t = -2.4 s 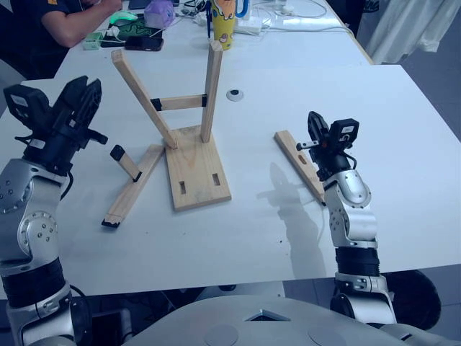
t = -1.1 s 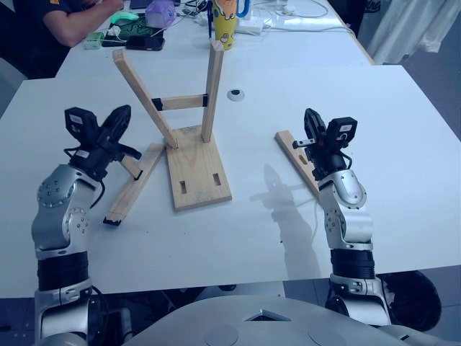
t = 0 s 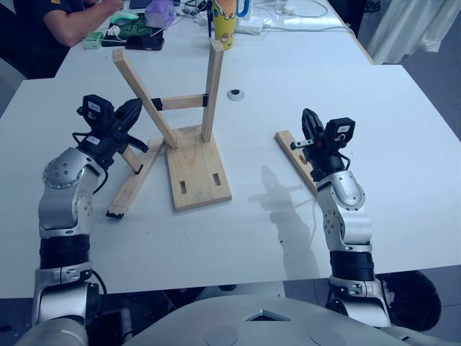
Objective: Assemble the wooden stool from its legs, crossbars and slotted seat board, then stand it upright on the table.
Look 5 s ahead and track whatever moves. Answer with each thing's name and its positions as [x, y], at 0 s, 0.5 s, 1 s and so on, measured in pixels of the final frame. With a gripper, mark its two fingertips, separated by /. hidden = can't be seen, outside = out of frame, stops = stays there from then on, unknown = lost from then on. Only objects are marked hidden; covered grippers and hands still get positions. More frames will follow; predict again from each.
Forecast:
wooden leg with attached crossbar: [135, 174] [135, 173] [135, 172] [121, 160] [87, 128] [52, 96] [101, 47] [200, 45] [232, 58] [234, 65] [244, 93]
left gripper: [138, 99]/[142, 100] [108, 162]/[119, 166] [114, 184]/[131, 189] [110, 180]/[132, 185] [81, 153]/[103, 155] [51, 126]/[74, 125] [93, 70]/[120, 79] [178, 70]/[201, 90] [204, 82]/[223, 104] [206, 88]/[224, 110] [177, 125]/[195, 142]
right gripper: [304, 109]/[308, 109] [306, 114]/[309, 114] [306, 115]/[309, 115] [306, 114]/[309, 114] [307, 111]/[310, 111] [307, 109]/[311, 109] [283, 61]/[287, 60] [257, 10]/[280, 10] [255, 0]/[285, 0] [256, 8]/[283, 3] [262, 45]/[283, 41]

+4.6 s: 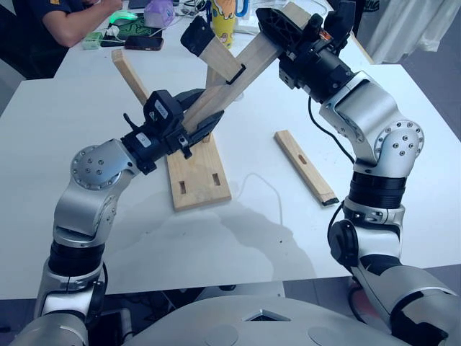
wooden seat board with two legs and crossbar: [188, 134] [188, 134] [188, 134] [191, 132] [193, 130] [193, 129] stops
wooden leg with attached crossbar: [233, 66] [246, 100] [251, 129] [254, 132] [256, 127] [257, 127] [253, 128] [256, 127] stops
left gripper: [206, 89]/[224, 111] [170, 134]/[188, 150] [151, 171]/[169, 182] [163, 181]/[181, 191] [170, 180]/[188, 190] [171, 178]/[188, 188] [170, 176]/[187, 186] stops
right gripper: [256, 9]/[282, 4] [264, 54]/[284, 50] [264, 90]/[281, 88] [265, 95]/[283, 92] [266, 88]/[284, 86] [264, 89]/[282, 86] [253, 93]/[271, 88] [257, 96]/[279, 90] [276, 118]/[297, 112] [298, 146]/[317, 138] [296, 165]/[314, 156]

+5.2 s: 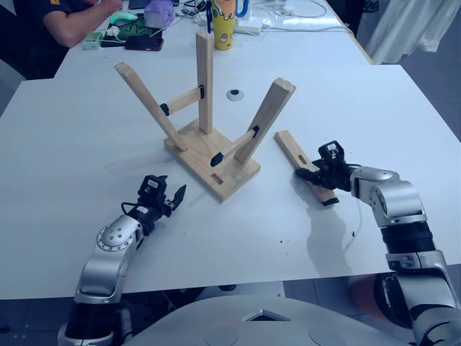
slotted wooden leg: [305, 167] [318, 127] [329, 11] [234, 16] [194, 46] [183, 51] [162, 58] [130, 68] [125, 71] [125, 71] [127, 74]
left gripper: [167, 176]/[186, 185] [166, 159]/[186, 167] [160, 59]/[195, 64] [155, 3]/[193, 4] [131, 0]/[151, 0] [114, 0]/[129, 0] [94, 3]/[104, 1] [73, 13]/[81, 5] [70, 18]/[77, 10] [70, 18]/[78, 11] [74, 23]/[81, 16]
right gripper: [295, 172]/[313, 161] [308, 129]/[325, 124] [316, 8]/[341, 8] [227, 44]/[250, 3] [209, 76]/[223, 35] [206, 83]/[216, 44] [227, 66]/[240, 34] [286, 32]/[304, 18] [304, 52]/[311, 49] [286, 69]/[296, 65] [271, 83]/[283, 78]

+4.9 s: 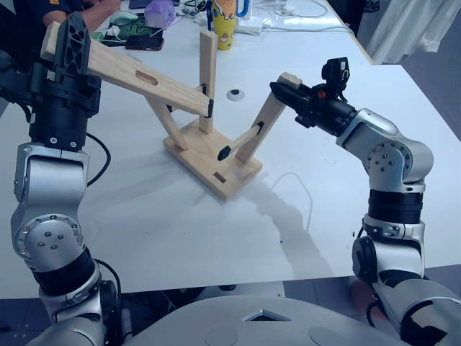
wooden seat board with two legs and crossbar: [198, 126] [208, 117] [218, 107] [226, 100] [227, 100] [230, 100] [232, 101] [233, 101] [228, 99] [224, 98] [222, 96]
wooden leg with attached crossbar: [261, 121] [263, 116] [265, 112] [267, 109] [267, 111] [267, 114] [268, 117] [267, 117] [260, 116] [252, 115] [247, 112]
slotted wooden leg: [125, 71] [142, 92] [160, 112] [175, 127] [183, 120] [193, 115] [200, 116] [200, 116] [197, 113] [194, 111] [189, 107]
left gripper: [71, 19]/[78, 12] [93, 49]/[101, 42] [116, 78]/[124, 73] [136, 100]/[145, 95] [147, 89]/[158, 84] [168, 78]/[178, 75] [182, 76]/[194, 74] [185, 76]/[199, 74] [184, 74]/[198, 72] [182, 71]/[196, 70] [171, 68]/[190, 68]
right gripper: [270, 84]/[282, 79] [274, 80]/[288, 76] [279, 75]/[294, 73] [282, 73]/[299, 71] [283, 76]/[300, 74] [284, 80]/[301, 78] [285, 84]/[302, 83] [284, 86]/[302, 84] [276, 85]/[293, 83] [267, 84]/[284, 82] [259, 82]/[277, 81]

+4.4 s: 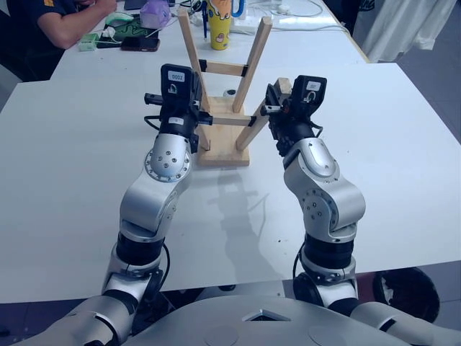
wooden seat board with two legs and crossbar: [224, 98] [222, 96] [221, 94] [219, 93] [211, 95] [203, 98] [195, 101] [189, 103] stops
wooden leg with attached crossbar: [254, 115] [248, 113] [242, 110] [240, 109] [235, 109] [230, 110] [225, 112] [221, 113] stops
slotted wooden leg: [194, 112] [190, 108] [186, 105] [182, 103] [174, 107] [167, 111] [162, 116] [157, 121] [158, 125] [159, 128] [159, 129]
left gripper: [184, 72]/[197, 71] [174, 68]/[191, 69] [163, 65]/[186, 67] [169, 84]/[192, 87] [167, 91]/[186, 92] [147, 76]/[170, 75] [122, 56]/[151, 54] [104, 40]/[138, 38] [112, 39]/[146, 39] [119, 37]/[152, 40] outside
right gripper: [269, 84]/[286, 82] [260, 83]/[278, 81] [252, 81]/[271, 80] [248, 80]/[267, 78] [241, 79]/[260, 77] [235, 80]/[254, 77] [230, 80]/[248, 77] [225, 80]/[244, 76] stops

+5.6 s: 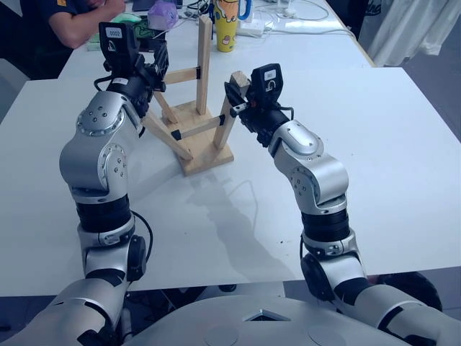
wooden seat board with two legs and crossbar: [189, 106] [188, 105] [188, 105] [188, 105] [188, 105] [189, 105] [193, 102] [200, 99] [200, 99] [196, 102] [188, 109]
wooden leg with attached crossbar: [223, 115] [222, 113] [224, 111] [225, 110] [225, 110] [225, 110] [236, 103] [251, 93] [251, 93] [235, 103] [196, 126]
slotted wooden leg: [161, 129] [161, 129] [164, 128] [165, 127] [166, 126] [166, 125] [182, 121] [205, 116] [205, 116] [185, 117] [134, 121]
left gripper: [134, 37]/[164, 40] [85, 10]/[120, 10] [93, 34]/[122, 34] [101, 59]/[126, 59] [109, 88]/[130, 88] [118, 117]/[134, 117] [137, 136]/[148, 136] [157, 124]/[164, 124] [157, 85]/[164, 85] [131, 58]/[139, 58] [70, 33]/[80, 32]
right gripper: [225, 82]/[243, 78] [226, 80]/[245, 76] [260, 30]/[281, 29] [280, 10]/[299, 10] [278, 36]/[292, 36] [275, 62]/[284, 61] [252, 95]/[257, 93] [238, 95]/[241, 93] [281, 29]/[287, 27] [283, 39]/[287, 37] [233, 103]/[235, 101]

